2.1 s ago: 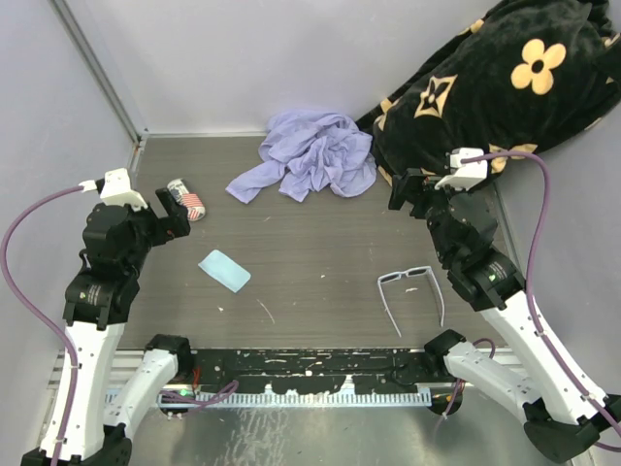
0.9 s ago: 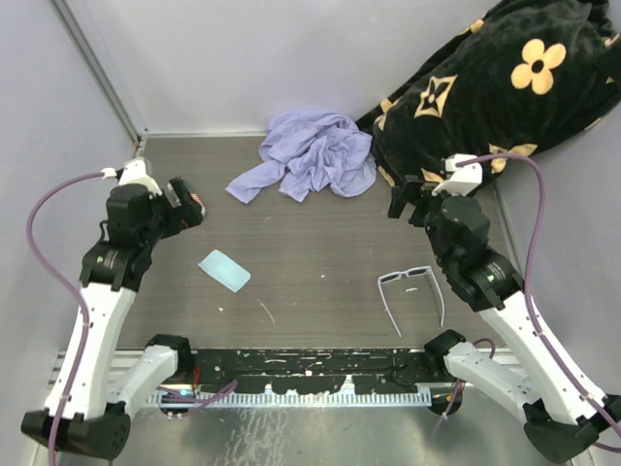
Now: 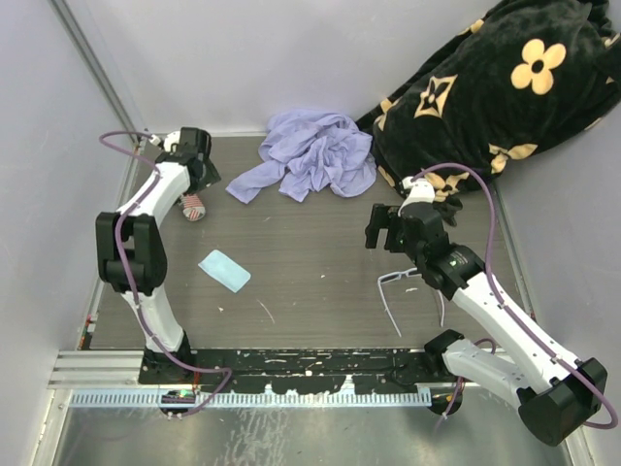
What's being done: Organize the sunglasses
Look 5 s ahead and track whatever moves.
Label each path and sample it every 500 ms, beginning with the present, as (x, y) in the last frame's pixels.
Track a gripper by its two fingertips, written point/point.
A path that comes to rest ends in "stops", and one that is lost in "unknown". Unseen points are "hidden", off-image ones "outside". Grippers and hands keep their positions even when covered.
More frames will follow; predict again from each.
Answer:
printed glasses case: (186, 199) (189, 198) (191, 196) (191, 196) (191, 196) (209, 186) (252, 181) (282, 182) (291, 185) (294, 188) (300, 189)
robot's left gripper: (178, 199)/(207, 184) (174, 202)/(199, 187) (181, 200)/(200, 190) (179, 201)/(200, 190) (183, 200)/(199, 192) (192, 186)/(209, 176) (253, 187)/(267, 182) (286, 181)/(293, 185) (293, 182)/(293, 195) (293, 185)/(291, 201) (302, 188)/(299, 204)
robot's right gripper: (368, 230)/(403, 230) (364, 234)/(398, 233) (364, 235)/(398, 234) (363, 235)/(398, 234) (364, 235)/(398, 234) (364, 224)/(399, 225) (344, 216)/(373, 210) (330, 211)/(351, 197) (315, 211)/(323, 185) (315, 196)/(316, 164) (310, 196)/(309, 166)

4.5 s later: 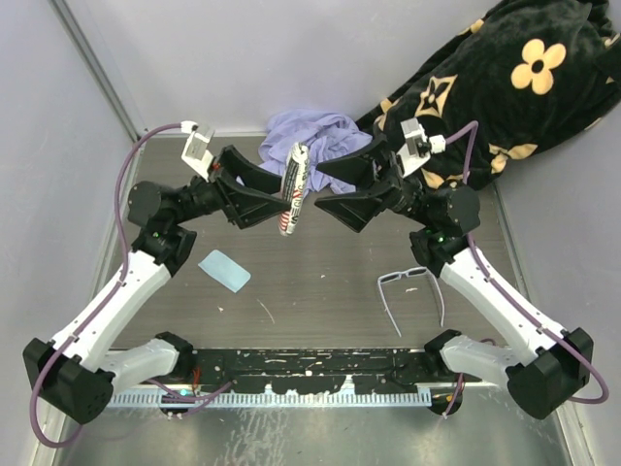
robot's left gripper: (292, 185)/(290, 201) (301, 187)/(298, 203) (303, 187)/(299, 203) (303, 187)/(300, 203) (304, 186)/(301, 202) (290, 178)/(296, 202) (290, 179)/(297, 203) (289, 179)/(298, 201) (284, 180)/(295, 202) (276, 179)/(289, 200) (273, 177)/(289, 196)
robot's right gripper: (317, 198)/(318, 164) (310, 196)/(309, 166) (306, 197)/(304, 170) (304, 197)/(303, 174) (303, 195)/(301, 175) stops

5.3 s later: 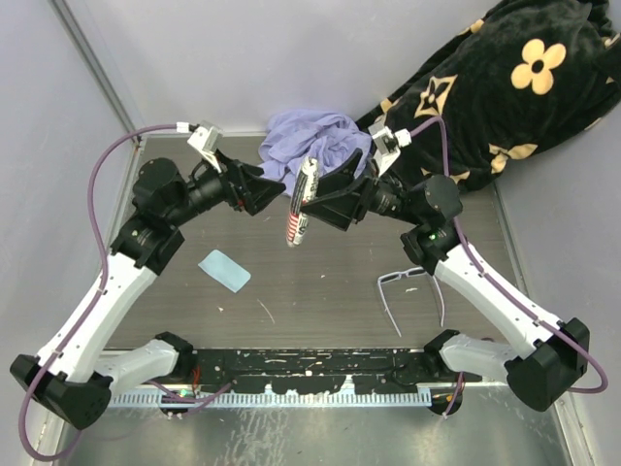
printed glasses case: (302, 201) (303, 193) (301, 191) (299, 190) (298, 190) (298, 189) (297, 187) (295, 186) (293, 185) (289, 189) (303, 197)
robot's left gripper: (265, 171)/(285, 185) (267, 174)/(285, 194) (276, 178)/(290, 199) (279, 177)/(292, 198) (282, 177)/(294, 198) (280, 177)/(292, 198) (273, 176)/(289, 195) (262, 173)/(283, 188) (253, 172)/(278, 185) (244, 174)/(272, 183) (240, 177)/(268, 186)
robot's right gripper: (302, 204)/(302, 186) (301, 192)/(310, 179) (296, 191)/(303, 179) (295, 191)/(301, 179) (294, 191)/(299, 178) (294, 193)/(298, 179) (296, 192)/(299, 179) (295, 188)/(301, 176) (296, 187)/(302, 177) (295, 196)/(300, 185) (299, 197)/(314, 191)

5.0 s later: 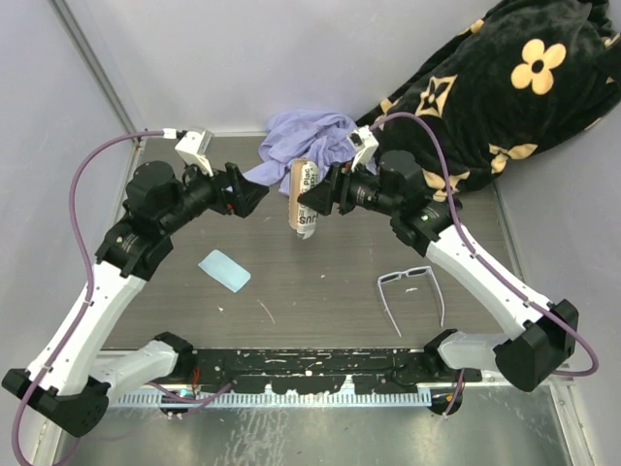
printed glasses case: (304, 198) (298, 210) (291, 222) (290, 225) (289, 225) (289, 226) (286, 230) (283, 235) stops
robot's left gripper: (239, 177)/(267, 186) (232, 219)/(259, 219) (263, 228)/(283, 227) (269, 228)/(281, 226) (273, 225)/(280, 224) (277, 224)/(278, 224) (273, 228)/(274, 228) (269, 235)/(270, 235) (265, 245)/(266, 245) (263, 248)/(268, 245) (260, 247)/(270, 240)
robot's right gripper: (299, 198)/(315, 193) (296, 219)/(313, 217) (288, 219)/(302, 220) (285, 218)/(298, 220) (285, 219)/(298, 221) (285, 220)/(298, 222) (284, 220)/(304, 220) (307, 215)/(336, 212) (325, 221)/(355, 218) stops

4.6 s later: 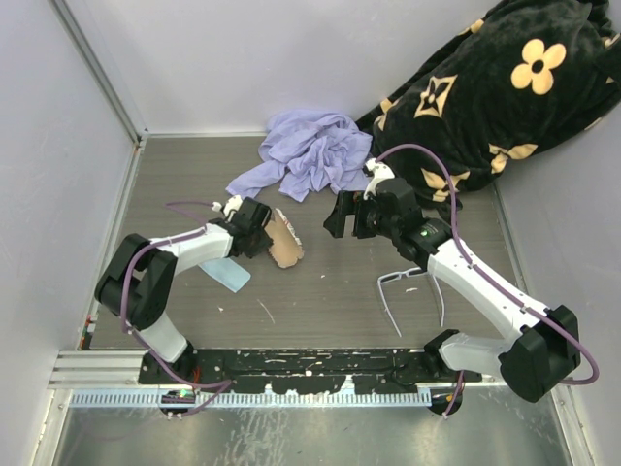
light blue cleaning cloth: (224, 271) (224, 271) (224, 271) (224, 271) (224, 271) (224, 271) (224, 271) (225, 271) (236, 278) (254, 291) hidden
robot's left gripper: (261, 249)/(268, 244) (259, 247)/(271, 240) (255, 236)/(272, 226) (216, 241)/(234, 229) (215, 278)/(229, 269) (222, 292)/(234, 284) (226, 289)/(236, 283) (230, 288)/(234, 285) (240, 291)/(240, 290) (278, 311)/(279, 310) (281, 310)/(296, 305)
robot's right gripper: (325, 224)/(356, 221) (324, 226)/(354, 222) (325, 226)/(355, 222) (326, 226)/(356, 221) (328, 235)/(358, 231) (329, 236)/(358, 231) (328, 236)/(358, 231) (328, 236)/(358, 231) (328, 236)/(358, 231) (329, 239)/(358, 234) (333, 241)/(363, 238)

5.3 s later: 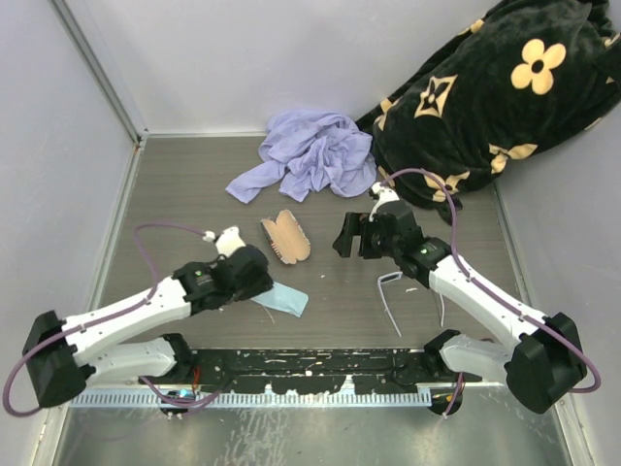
robot's left gripper: (254, 286)/(270, 280) (247, 293)/(261, 289) (249, 296)/(262, 293) (260, 306)/(263, 305) (250, 308)/(266, 303) (240, 297)/(254, 292) stops
robot's right gripper: (335, 245)/(364, 244) (322, 275)/(347, 273) (320, 276)/(345, 274) (320, 276)/(345, 274) (322, 278)/(346, 274) (304, 286)/(322, 278) (302, 291)/(316, 282) (304, 289)/(315, 282) (305, 286)/(312, 282) stops

